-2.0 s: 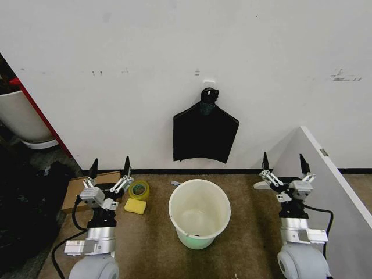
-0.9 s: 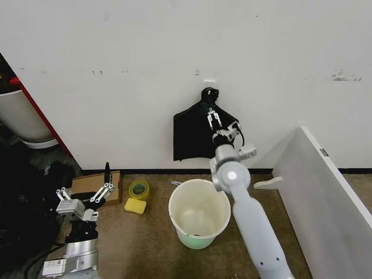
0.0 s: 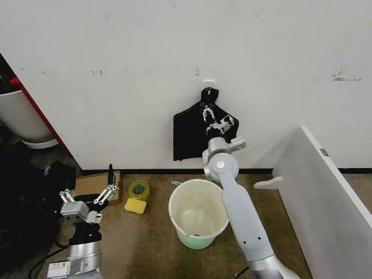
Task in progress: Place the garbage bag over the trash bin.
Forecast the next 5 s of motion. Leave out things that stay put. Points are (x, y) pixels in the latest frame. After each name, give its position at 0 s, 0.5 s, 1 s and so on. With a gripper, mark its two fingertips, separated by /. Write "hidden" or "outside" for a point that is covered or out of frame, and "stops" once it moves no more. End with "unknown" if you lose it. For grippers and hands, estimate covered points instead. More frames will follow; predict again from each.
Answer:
black garbage bag: (205, 131) (205, 131) (206, 133) (206, 136) stops
robot's left gripper: (76, 170)/(109, 167) (79, 171)/(112, 168) (80, 170)/(112, 166) (84, 167)/(115, 164) (83, 167)/(114, 163) (85, 166)/(116, 163) (86, 168)/(116, 164) (86, 167)/(117, 164) (88, 165)/(118, 162) (110, 150)/(137, 154) (164, 137)/(180, 155)
robot's right gripper: (209, 110)/(206, 103) (209, 109)/(209, 109) (205, 142)/(205, 142) (206, 181)/(206, 181) (207, 189)/(207, 189) (228, 173)/(218, 180) (232, 153)/(210, 161) (231, 151)/(217, 156) (226, 154)/(224, 155) (220, 151)/(220, 151) (223, 147)/(223, 147)

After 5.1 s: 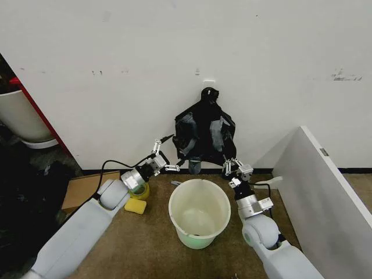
black garbage bag: (205, 137) (206, 137) (206, 137) (203, 140) (197, 157) (192, 183) (193, 188) (195, 189) (197, 191) (199, 194) (200, 197)
robot's left gripper: (173, 137)/(187, 156) (179, 142)/(186, 152) (184, 149)/(184, 149) (164, 148)/(164, 148) (140, 148)/(140, 148) (136, 135)/(137, 135) (151, 145)/(151, 145) (153, 139)/(153, 139) (163, 152)/(163, 152) (164, 168)/(164, 168) (177, 188)/(177, 188)
robot's right gripper: (223, 148)/(223, 148) (222, 148)/(221, 148) (222, 147)/(222, 147) (230, 161)/(229, 161) (235, 174)/(234, 174) (252, 163)/(252, 163) (240, 170)/(240, 170) (244, 159)/(244, 159) (235, 171)/(235, 171) (239, 175)/(239, 175) (230, 189)/(230, 189)

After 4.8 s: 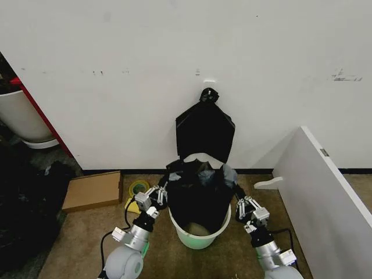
black garbage bag: (201, 195) (199, 201) (197, 206) (195, 212) (196, 216) (198, 216) (200, 212) (200, 212) (200, 212) (199, 213) (200, 217)
robot's left gripper: (169, 176)/(169, 176) (181, 204)/(181, 204) (159, 207)/(159, 207) (148, 219)/(148, 219) (151, 231)/(151, 231) (163, 230)/(163, 230) (162, 229)/(162, 229) (162, 227)/(162, 227) (162, 227)/(162, 227) (162, 226)/(162, 226) (158, 223)/(158, 223)
robot's right gripper: (233, 186)/(233, 186) (229, 200)/(229, 200) (239, 225)/(239, 225) (233, 239)/(233, 239) (241, 246)/(241, 246) (243, 240)/(242, 242) (240, 228)/(231, 241) (247, 225)/(229, 235) (237, 229)/(226, 236) (233, 237)/(231, 238) (239, 248)/(239, 248)

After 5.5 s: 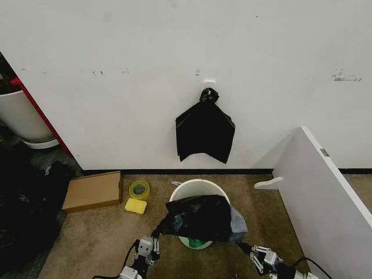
black garbage bag: (202, 220) (202, 222) (199, 224) (198, 224) (202, 219) (203, 217) (203, 217) (202, 217) (199, 213) (201, 209) (204, 205)
pale green plastic trash bin: (199, 213) (199, 213) (199, 213) (199, 213) (199, 213) (199, 213) (199, 213) (200, 213) (201, 211) (204, 208) (207, 205)
robot's left gripper: (158, 227)/(158, 227) (158, 224)/(159, 224) (149, 229)/(156, 231) (137, 227)/(157, 235) (167, 241)/(183, 264) (160, 230)/(172, 258) (149, 206)/(167, 226) (140, 201)/(160, 217) (136, 201)/(157, 214) (135, 198)/(156, 210) (134, 196)/(156, 206)
robot's right gripper: (238, 245)/(238, 245) (239, 237)/(239, 237) (255, 226)/(251, 232) (268, 205)/(256, 221) (260, 198)/(244, 215) (262, 175)/(244, 187) (234, 163)/(218, 175) (203, 163)/(196, 179) (205, 176)/(203, 186) (208, 186)/(207, 187) (221, 196)/(221, 196)

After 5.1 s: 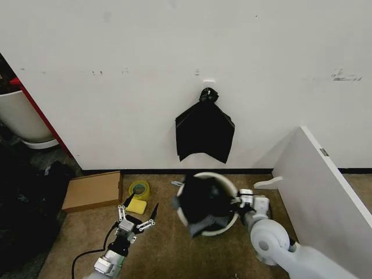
black garbage bag: (204, 204) (208, 205) (212, 206) (213, 206) (213, 206) (212, 205) (211, 205) (211, 205) stops
pale green plastic trash bin: (208, 204) (212, 208) (217, 212) stops
robot's left gripper: (135, 195)/(157, 205) (136, 195)/(158, 205) (134, 198)/(156, 208) (137, 199)/(159, 209) (137, 199)/(159, 209) (138, 201)/(161, 211) (141, 201)/(163, 212) (167, 199)/(184, 219) (183, 202)/(193, 222) (188, 206)/(193, 214) (185, 201)/(185, 201)
robot's right gripper: (232, 197)/(232, 197) (241, 216)/(241, 216) (249, 216)/(240, 212) (246, 205)/(225, 206) (240, 212)/(226, 215) (233, 214)/(232, 214) (228, 201)/(228, 201) (221, 198)/(221, 198) (221, 196)/(221, 196) (220, 195)/(220, 195) (226, 188)/(226, 188)

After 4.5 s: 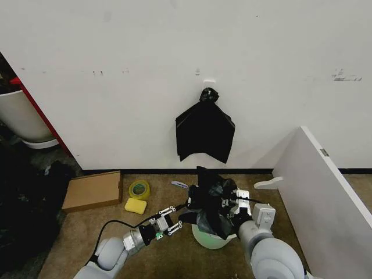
robot's left gripper: (188, 206)/(193, 214) (185, 201)/(185, 201) (177, 197)/(177, 197) (177, 203)/(177, 203) (168, 209)/(173, 219) (147, 178)/(155, 199) (179, 176)/(192, 192) (193, 184)/(205, 199) (194, 188)/(208, 200) (199, 195)/(208, 202) (203, 197)/(204, 197)
robot's right gripper: (220, 195)/(220, 195) (226, 188)/(226, 188) (227, 189)/(227, 189) (224, 191)/(223, 191) (219, 188)/(219, 188) (215, 191)/(215, 191) (214, 189)/(214, 189) (214, 188)/(214, 188) (214, 188)/(214, 188) (214, 188)/(214, 188) (217, 188)/(216, 188)

